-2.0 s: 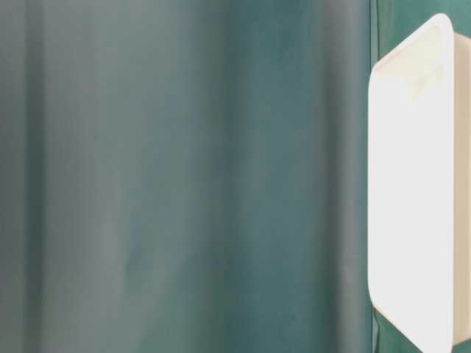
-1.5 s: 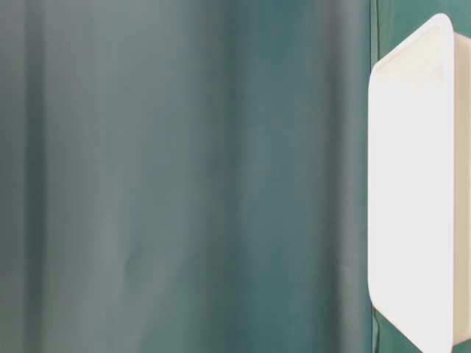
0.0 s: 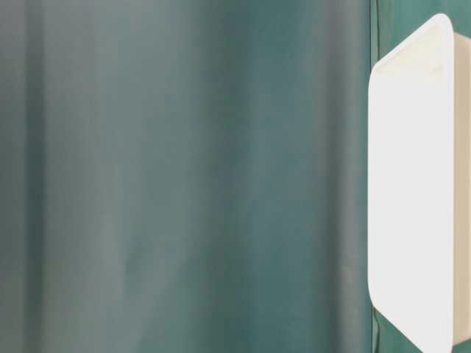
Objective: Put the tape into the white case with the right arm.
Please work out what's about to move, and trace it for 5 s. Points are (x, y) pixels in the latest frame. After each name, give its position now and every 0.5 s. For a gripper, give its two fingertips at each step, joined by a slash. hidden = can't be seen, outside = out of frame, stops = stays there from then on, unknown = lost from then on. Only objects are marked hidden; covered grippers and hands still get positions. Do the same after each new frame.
robot's right gripper: outside outside outside outside/(453, 24) outside outside outside outside outside (448, 33)/(444, 34) (378, 78)/(376, 76)

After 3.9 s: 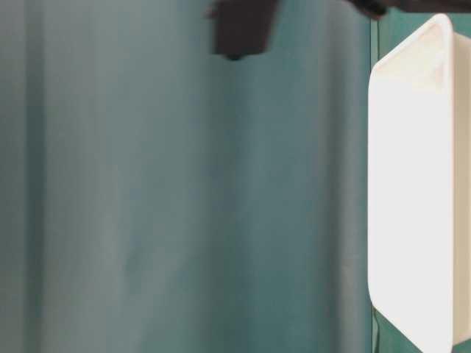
teal tape roll: hidden hidden hidden (400, 88) (419, 100) (435, 110) stops
robot's right gripper: outside (465, 16)/(461, 18) (389, 73)/(387, 71) (383, 90)/(381, 88) (404, 85)/(391, 69) (416, 53)/(400, 40) outside outside outside outside outside

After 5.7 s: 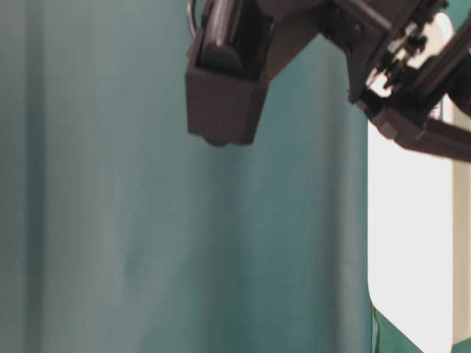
yellow tape roll: hidden hidden hidden hidden hidden hidden hidden (435, 160) (397, 148) (381, 125) (392, 116)
robot's right gripper: outside outside outside outside outside outside outside (422, 161)/(417, 159) (377, 149)/(374, 146) (366, 122)/(363, 118) (372, 109)/(369, 106)

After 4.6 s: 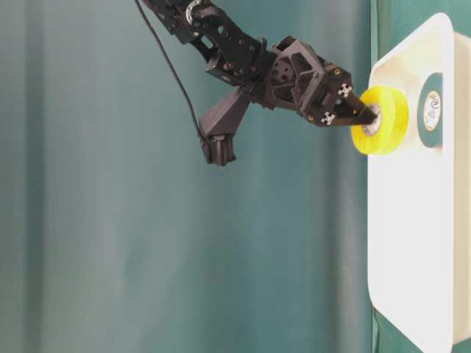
yellow tape roll: (380, 121) (395, 114) (407, 110) stops
robot's right gripper: (366, 118)/(363, 115) (373, 108)/(370, 105) (384, 116)/(363, 96) (368, 76)/(351, 61) (350, 1)/outside outside outside outside outside outside/(441, 20) outside

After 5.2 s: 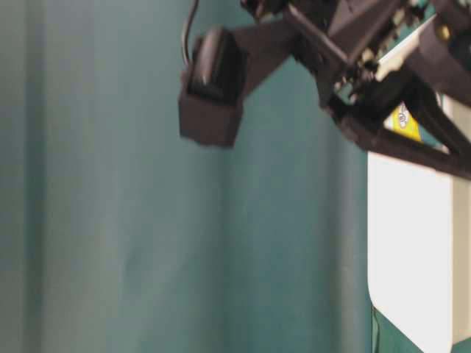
red tape roll: hidden hidden hidden hidden hidden hidden hidden (435, 235) (414, 221) (387, 195) (391, 191)
robot's right gripper: outside outside outside outside outside outside outside (461, 240)/(451, 239) (413, 228)/(407, 225) (391, 201)/(386, 198) (403, 200)/(398, 197)

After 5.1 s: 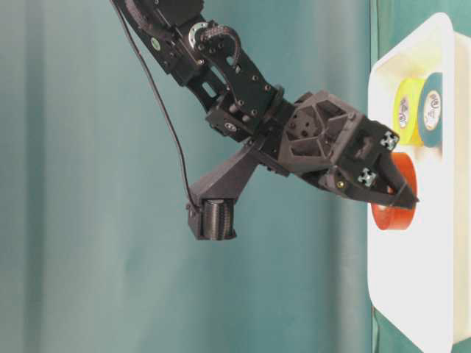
red tape roll: (394, 191) (436, 193) stops
robot's right gripper: (402, 203)/(398, 199) (415, 213)/(386, 193) (394, 145)/(368, 134) (378, 17)/(356, 27) outside outside outside outside outside outside/(448, 95) outside

